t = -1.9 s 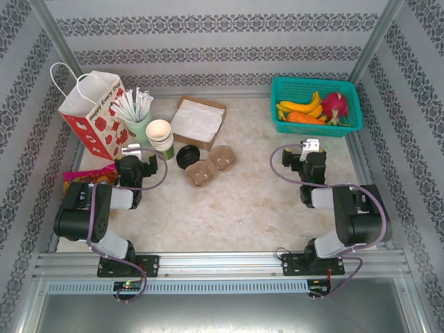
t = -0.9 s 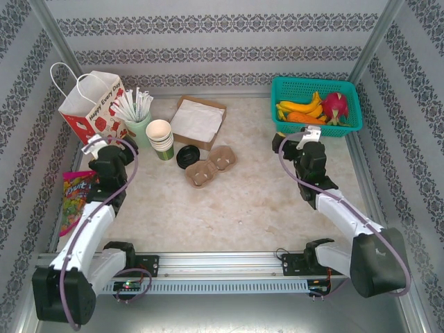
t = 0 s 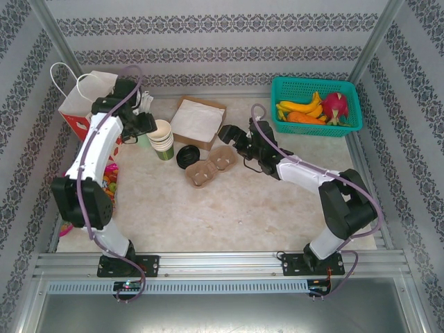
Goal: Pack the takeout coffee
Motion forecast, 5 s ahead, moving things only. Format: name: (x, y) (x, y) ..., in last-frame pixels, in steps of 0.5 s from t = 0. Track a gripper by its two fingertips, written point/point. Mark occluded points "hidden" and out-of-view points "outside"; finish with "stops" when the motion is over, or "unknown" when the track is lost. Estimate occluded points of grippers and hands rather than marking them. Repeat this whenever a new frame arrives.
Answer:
green paper cup: (161, 135) (161, 135) (162, 136) (162, 136) (155, 124) (153, 114) (195, 142) (219, 178) (221, 190) stops
robot's left gripper: (135, 134)/(151, 129) (147, 135)/(151, 134) (148, 133)/(151, 133) (149, 132)/(149, 132) (140, 123)/(140, 123) (135, 114)/(135, 114) (178, 131)/(179, 131) (213, 171)/(213, 171) (213, 181)/(213, 181) (211, 178)/(216, 183) (181, 152)/(205, 156)
robot's right gripper: (221, 132)/(236, 144) (221, 138)/(238, 148) (222, 137)/(241, 146) (221, 138)/(242, 145) (223, 134)/(244, 141) (232, 129)/(253, 135) (267, 135)/(286, 145) (275, 145)/(293, 157) (260, 152)/(279, 161) (246, 152)/(266, 159) (215, 147)/(231, 149)

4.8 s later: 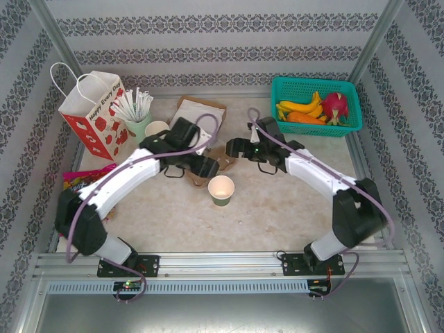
black plastic cup lid: hidden (188, 155) (188, 155) (188, 155) (187, 155) (187, 152) (186, 148) (185, 144) (186, 144) (192, 124) (201, 98)
robot's left gripper: (203, 163)/(216, 170) (146, 164)/(169, 153) (147, 175)/(168, 161) (148, 176)/(169, 162) (149, 176)/(170, 162) (152, 175)/(173, 161) (167, 160)/(185, 151) (177, 147)/(187, 142) (181, 145)/(182, 145) (184, 129)/(184, 129) (191, 89)/(191, 89)
robot's right gripper: (229, 149)/(248, 153) (196, 147)/(208, 147) (196, 151)/(205, 150) (194, 152)/(201, 151) (195, 153)/(200, 153) (199, 149)/(201, 148) (202, 140)/(203, 140) (201, 137)/(202, 137) (201, 138)/(202, 138) (208, 121)/(228, 126) (205, 89)/(203, 112)

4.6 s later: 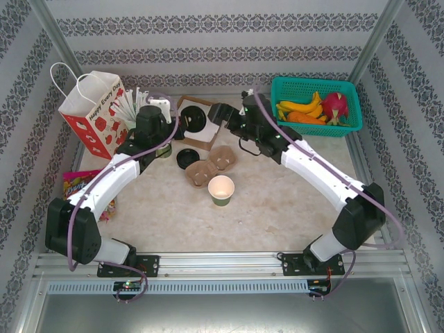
black plastic cup lid: (194, 119) (203, 92) (203, 85) (204, 85) (206, 87) (210, 93) (217, 107) (222, 119) (218, 127) (215, 131) (212, 133)
robot's left gripper: (185, 120)/(185, 120) (193, 87)/(193, 87) (191, 77)/(191, 78) (193, 80)/(193, 80) (192, 83)/(193, 84) (176, 95)/(200, 108) (174, 111)/(193, 110) (194, 123)/(205, 122) (206, 128)/(211, 127) (209, 131)/(210, 130) (208, 132)/(208, 132)
robot's right gripper: (211, 113)/(230, 123) (205, 85)/(200, 109) (215, 80)/(205, 96) (215, 80)/(210, 86) (215, 80)/(213, 82) (220, 88)/(218, 90) (223, 106)/(223, 107) (222, 122)/(222, 122) (216, 136)/(216, 135) (216, 139)/(216, 138) (215, 141)/(215, 136)

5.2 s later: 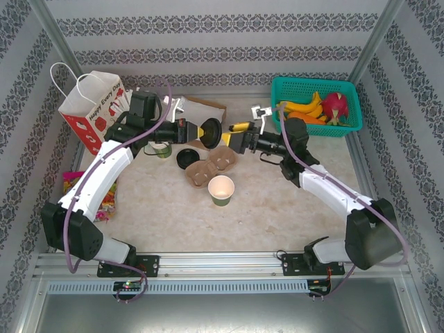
black plastic cup lid: (211, 133) (203, 162) (212, 178) (216, 184) stops
robot's left gripper: (202, 133)/(202, 133) (192, 161)/(193, 161) (203, 178)/(203, 178) (207, 184)/(207, 184) (211, 185)/(211, 185) (211, 182)/(211, 182) stops
robot's right gripper: (223, 135)/(229, 128) (247, 155)/(262, 166) (238, 170)/(251, 182) (228, 177)/(242, 186) (220, 179)/(234, 186) (218, 179)/(233, 186) (216, 179)/(231, 186) stops

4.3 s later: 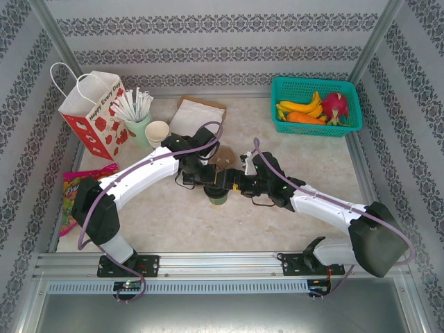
robot's right gripper: (215, 181)/(230, 187) (215, 181)/(229, 187) (215, 181)/(230, 187) (219, 179)/(233, 185) (233, 184)/(238, 187) (229, 184)/(234, 187) (228, 184)/(233, 187) (229, 185)/(232, 186) (231, 188)/(233, 189) (231, 186)/(235, 188) (237, 176)/(243, 180)

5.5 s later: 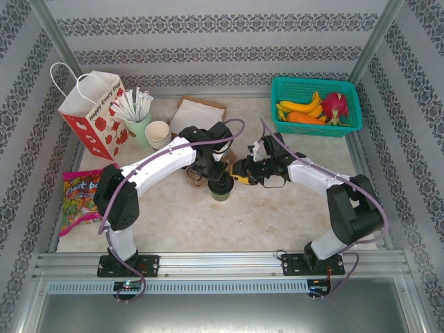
green paper cup: (221, 187) (218, 188) (219, 189) (223, 187) (223, 186) (223, 184) (223, 183) (226, 180) stops
black plastic cup lid: (221, 183) (218, 183) (219, 184) (223, 182) (224, 181) (224, 179) (224, 178) (226, 175) stops
robot's left gripper: (214, 178)/(214, 178) (211, 181)/(211, 181) (212, 181)/(212, 181) (215, 180)/(215, 180) (216, 178)/(216, 178) (216, 178)/(216, 178) (216, 177)/(216, 177) (218, 174)/(218, 174) (217, 173)/(221, 173) (216, 174)/(225, 175) (198, 164)/(220, 165)
robot's right gripper: (230, 175)/(235, 179) (225, 175)/(230, 180) (213, 172)/(221, 177) (232, 169)/(248, 179) (235, 188)/(251, 192) (228, 188)/(243, 191) (228, 188)/(242, 190) (236, 182)/(250, 186) (239, 181)/(255, 184) (233, 173)/(249, 178) (227, 174)/(244, 176)

